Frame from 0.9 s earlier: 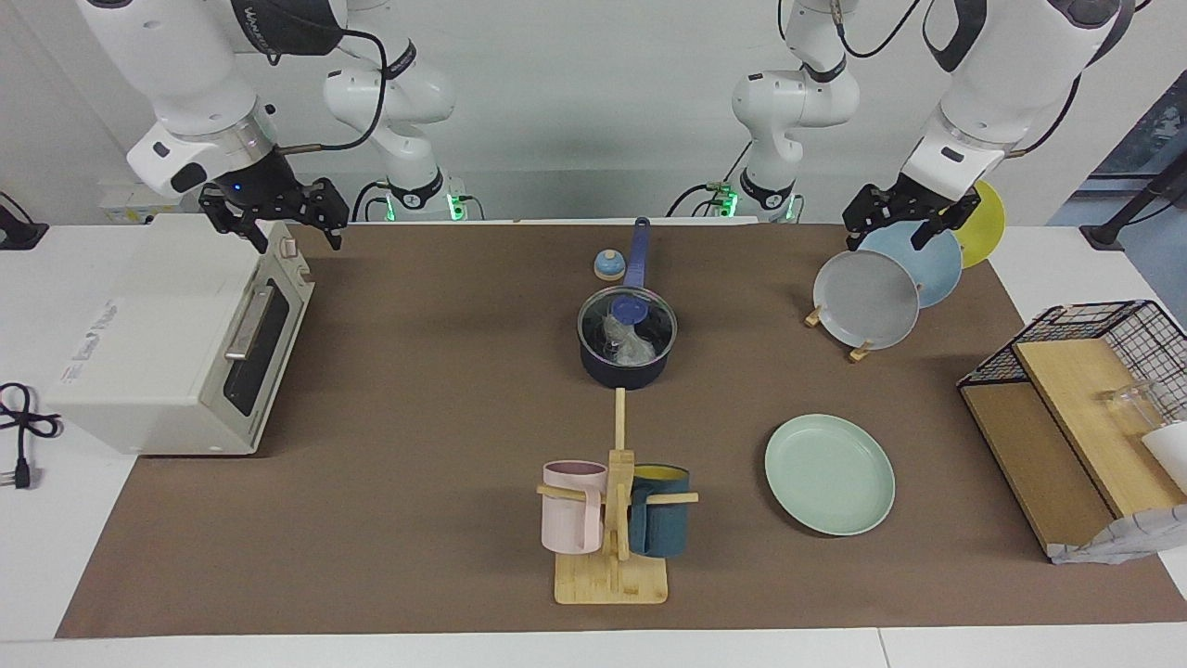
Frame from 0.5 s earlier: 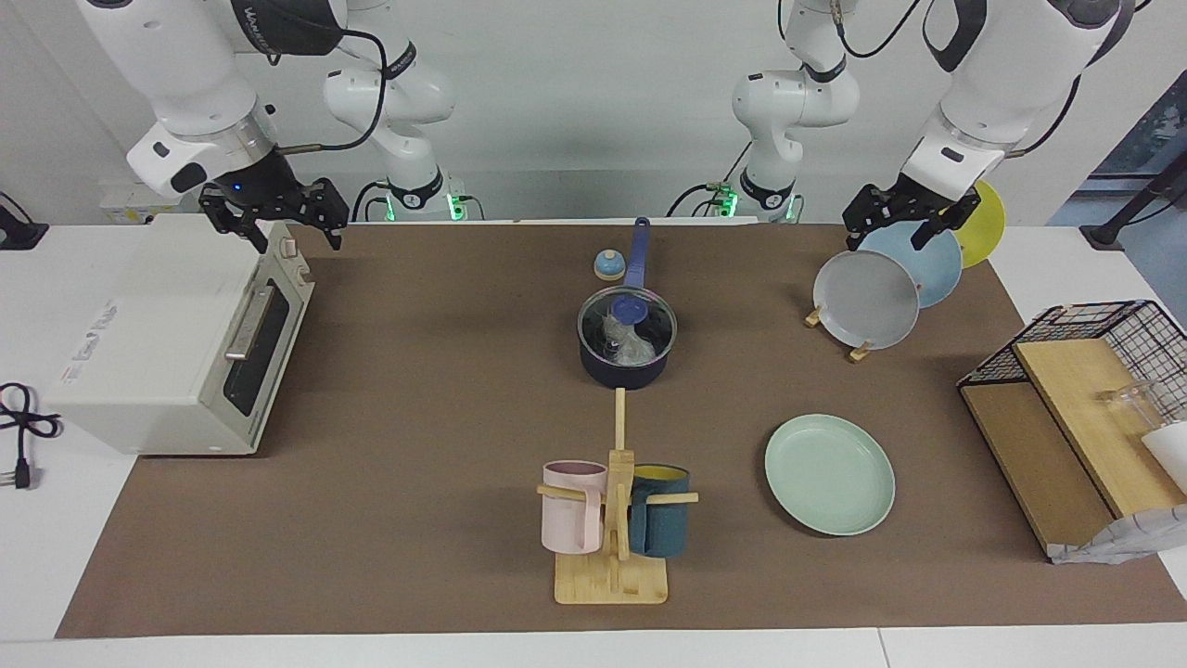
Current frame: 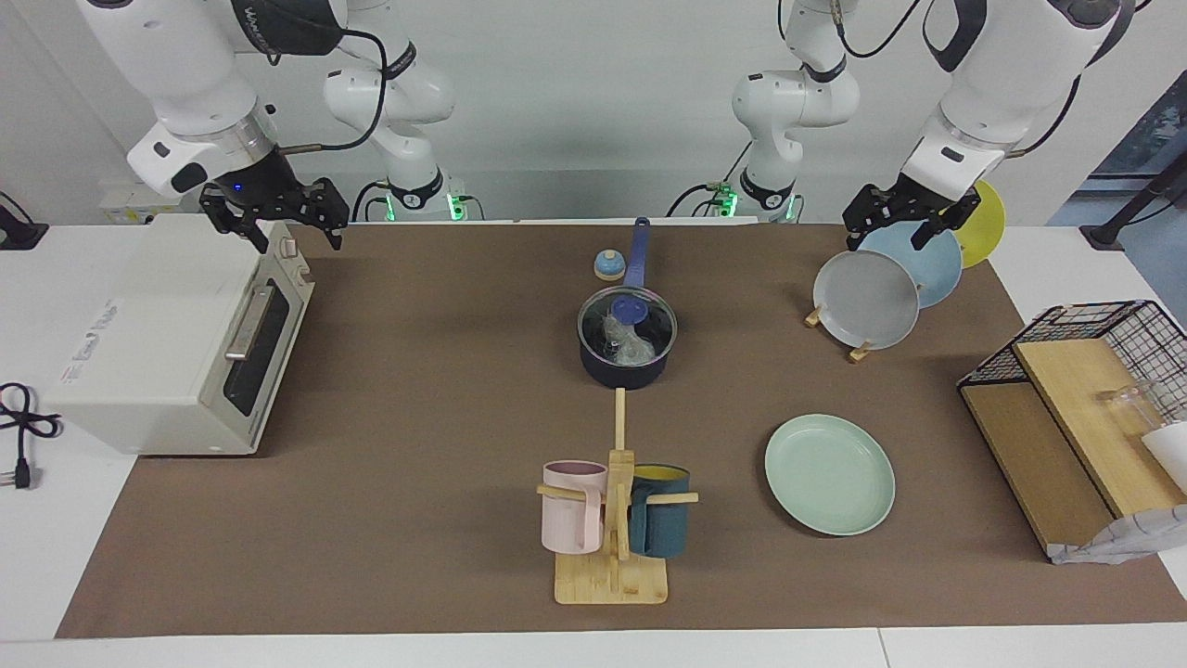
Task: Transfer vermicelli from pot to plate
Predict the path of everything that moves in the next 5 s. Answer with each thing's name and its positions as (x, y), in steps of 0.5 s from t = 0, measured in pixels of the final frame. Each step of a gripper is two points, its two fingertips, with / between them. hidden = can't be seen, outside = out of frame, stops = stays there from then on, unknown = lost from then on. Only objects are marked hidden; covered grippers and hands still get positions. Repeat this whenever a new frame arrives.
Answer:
glass lid with blue knob: (627, 327) (627, 327) (627, 327) (627, 327) (627, 327) (627, 327) (627, 327) (627, 327) (581, 337) (493, 369) (416, 399)
robot's left gripper: (856, 246)/(916, 244) (856, 246)/(916, 244) (856, 246)/(916, 244) (856, 246)/(916, 244) (856, 246)/(916, 244) (856, 246)/(916, 244) (856, 246)/(916, 244) (856, 246)/(916, 244) (852, 249)/(912, 247) (750, 273)/(808, 271) (611, 309)/(660, 301)
robot's right gripper: (276, 248)/(344, 244) (384, 246)/(451, 241) (555, 273)/(615, 274) (604, 301)/(658, 301) (601, 311)/(653, 311) (609, 309)/(656, 309) (609, 312)/(653, 311) (612, 314)/(647, 314) (575, 313)/(613, 312) (445, 362)/(487, 357) (387, 388)/(426, 380)

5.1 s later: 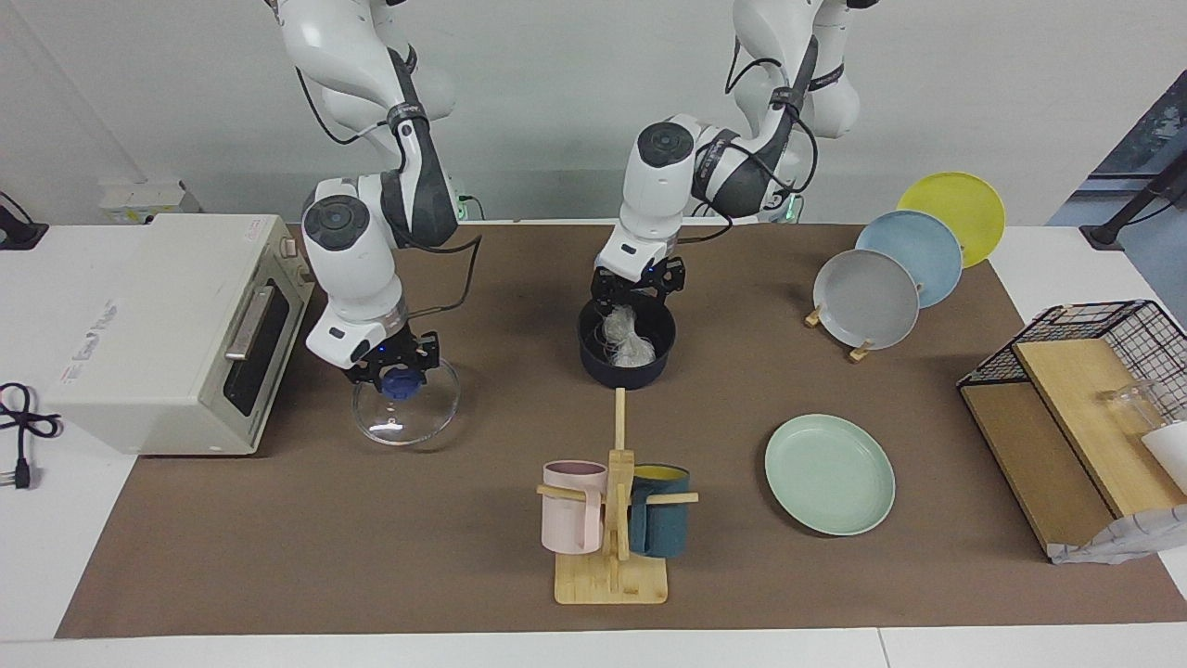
glass lid with blue knob: (406, 403) (387, 406) stops
white vermicelli bundle: (627, 340) (627, 340) (627, 341) (653, 342) (708, 338) (797, 358) (847, 420) (836, 473) stops
robot's left gripper: (608, 314)/(656, 306) (598, 331)/(644, 324) (596, 334)/(635, 330) (615, 336)/(623, 335) (661, 307)/(668, 306) (804, 326)/(812, 326) (851, 406)/(859, 406) (831, 446)/(839, 446) (822, 451)/(848, 452) (856, 381)/(910, 377) (873, 259)/(931, 256)
robot's right gripper: (384, 389)/(422, 381) (366, 395)/(404, 387) (355, 401)/(392, 393) (349, 401)/(400, 390) (320, 362)/(380, 351) (275, 249)/(344, 242) (279, 247)/(346, 245) (273, 248)/(339, 247) stops

